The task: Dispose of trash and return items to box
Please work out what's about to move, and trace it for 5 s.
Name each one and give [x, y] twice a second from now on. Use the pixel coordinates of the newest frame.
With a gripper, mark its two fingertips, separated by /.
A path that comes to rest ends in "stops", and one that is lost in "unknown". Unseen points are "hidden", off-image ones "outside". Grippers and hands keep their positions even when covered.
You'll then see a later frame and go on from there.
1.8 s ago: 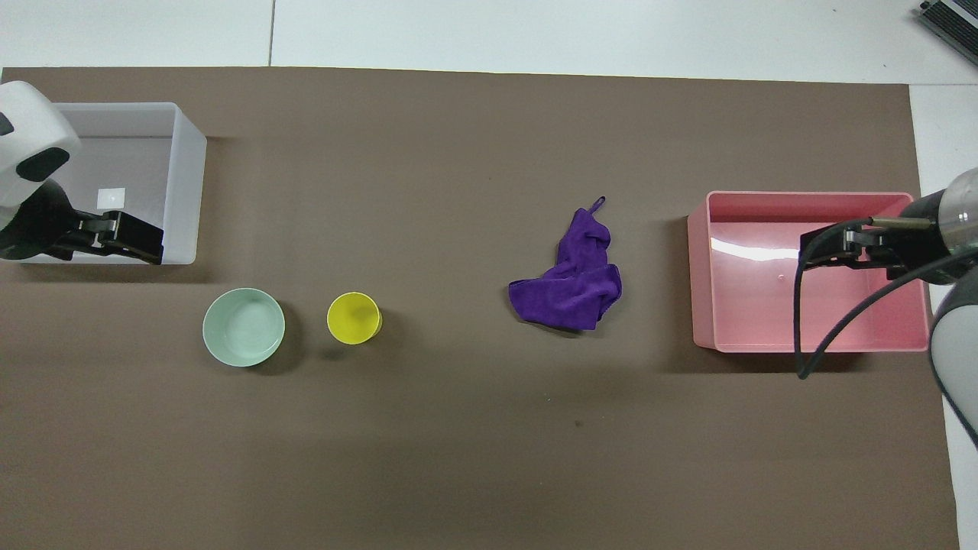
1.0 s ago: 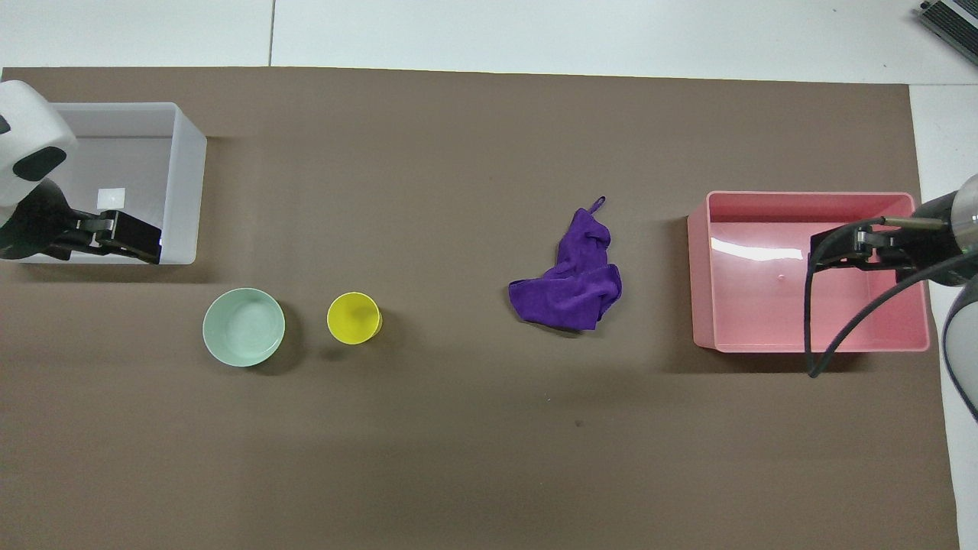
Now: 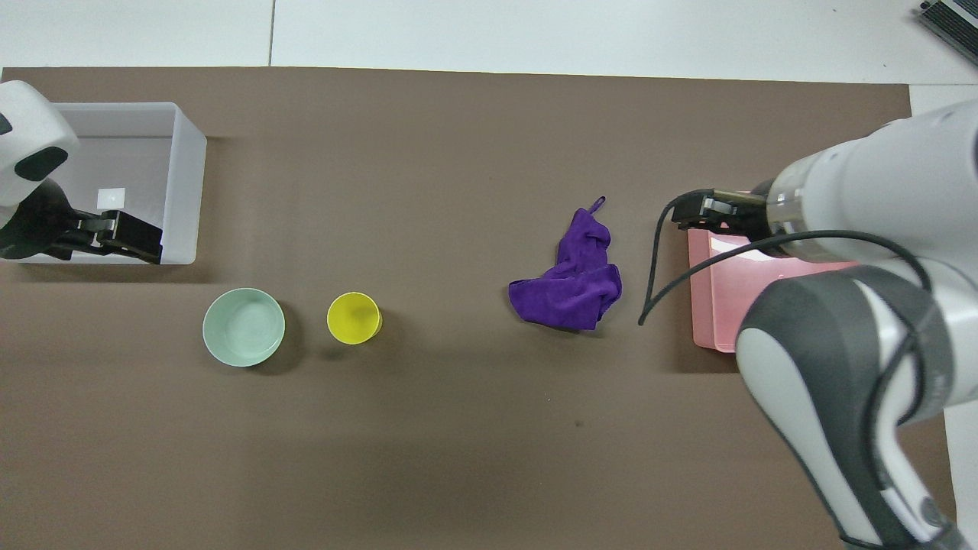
purple cloth: [572, 280] [572, 280] [572, 280] [573, 278] [621, 273] [705, 274] [771, 289] [801, 293] [766, 295] stops
pale green bowl: [243, 327] [243, 327] [243, 327] [243, 327] [243, 327] [245, 338] [228, 335] [180, 301] [152, 272] [79, 195] [50, 148]
robot's left gripper: [153, 253]/[69, 249] [152, 253]/[69, 250] [188, 273]/[119, 273] [219, 310]/[160, 312] [224, 336]/[191, 337] [207, 345]/[205, 345] [165, 323]/[163, 323] [117, 298]/[115, 298] [83, 232]/[81, 232] [16, 181]/[14, 181] [9, 146]/[6, 147]
robot's right gripper: [738, 243]/[669, 223] [629, 273]/[574, 248] [599, 295]/[552, 270] [584, 292]/[559, 279] [625, 275]/[620, 272] [747, 279]/[741, 274] [823, 299]/[818, 294] [826, 290]/[802, 274] [894, 295]/[820, 268] [953, 275]/[864, 254] [946, 268]/[858, 249]

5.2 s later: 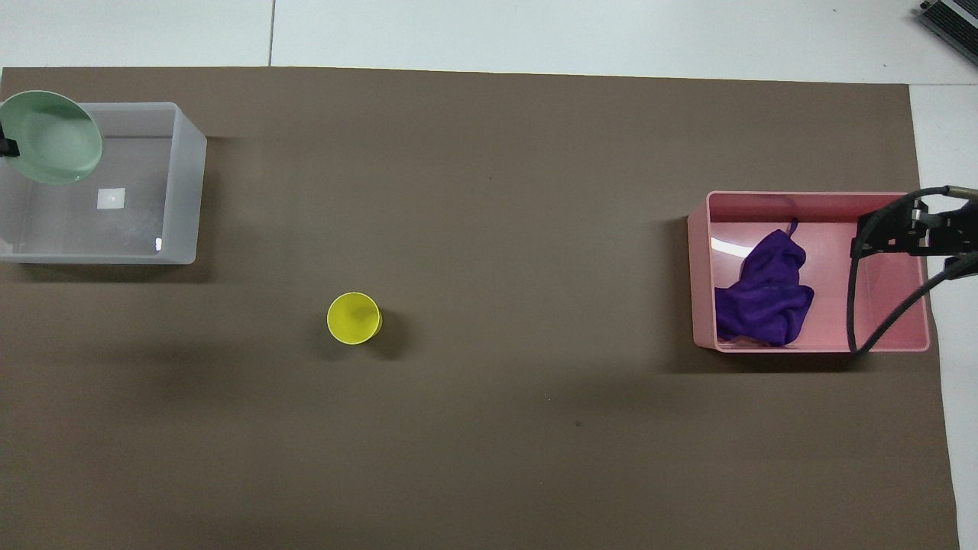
pale green bowl: [50, 136] [84, 166] [88, 183] [101, 200] [104, 204] [104, 208] [104, 208] [104, 208] hidden [104, 208] [104, 208]
robot's left gripper: [14, 153]/[12, 153] [47, 179]/[45, 179] [47, 193]/[45, 194] [65, 208]/[63, 209] [72, 204]/[53, 209] [72, 161]/[14, 170] [117, 177]/[53, 178] [258, 253]/[199, 251] [334, 290]/[279, 286] [342, 326]/[305, 323] [332, 326]/[330, 326]

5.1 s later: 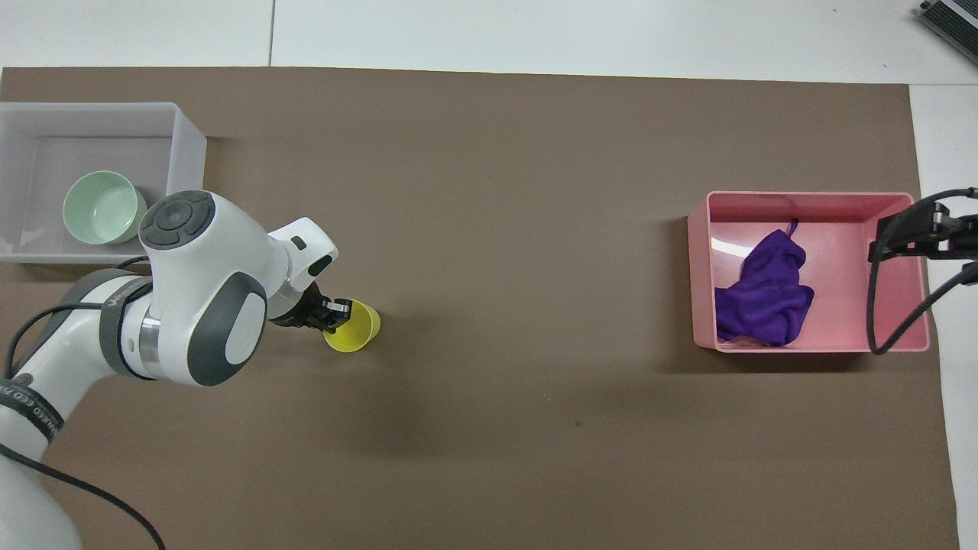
yellow cup: [351, 325] [345, 316] [281, 294] [236, 284] [146, 268] [46, 224] [45, 203] [72, 199] [86, 201] stops
robot's left gripper: [331, 325]/[329, 325] [319, 310]/[317, 310] [257, 299]/[255, 299] [173, 281]/[171, 282] [93, 271]/[90, 272] [10, 227]/[8, 228] [10, 208]/[8, 208] [43, 203]/[41, 203] [62, 214]/[59, 215] [71, 181]/[21, 195] [83, 178]/[9, 186]

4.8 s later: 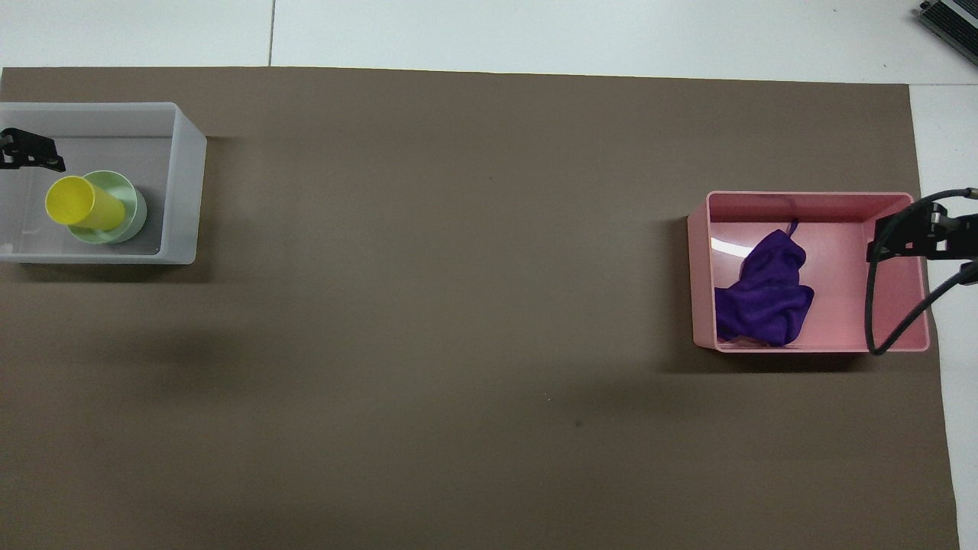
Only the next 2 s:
robot's left gripper: [55, 165]/outside [117, 190]/[34, 196] [135, 253]/[45, 256] [128, 276]/[37, 280] [126, 274]/[36, 279]

